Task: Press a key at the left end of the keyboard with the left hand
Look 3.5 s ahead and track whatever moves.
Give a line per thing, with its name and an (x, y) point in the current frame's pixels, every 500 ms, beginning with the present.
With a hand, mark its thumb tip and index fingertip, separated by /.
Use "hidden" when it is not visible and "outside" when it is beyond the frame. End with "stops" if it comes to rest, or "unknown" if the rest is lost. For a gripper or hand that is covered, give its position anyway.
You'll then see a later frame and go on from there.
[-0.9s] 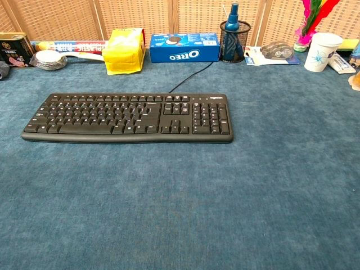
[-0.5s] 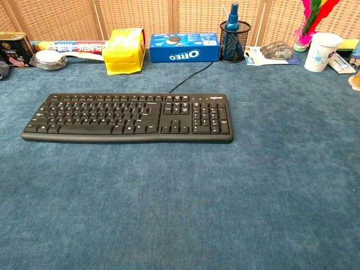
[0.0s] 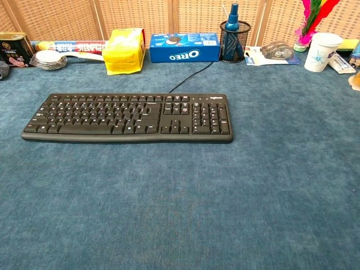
left robot hand: outside (40, 75)/(33, 89) (55, 80)/(45, 94) (74, 87)/(62, 100) (82, 90)/(68, 103) (82, 93)/(68, 105) (58, 51)/(51, 69) outside

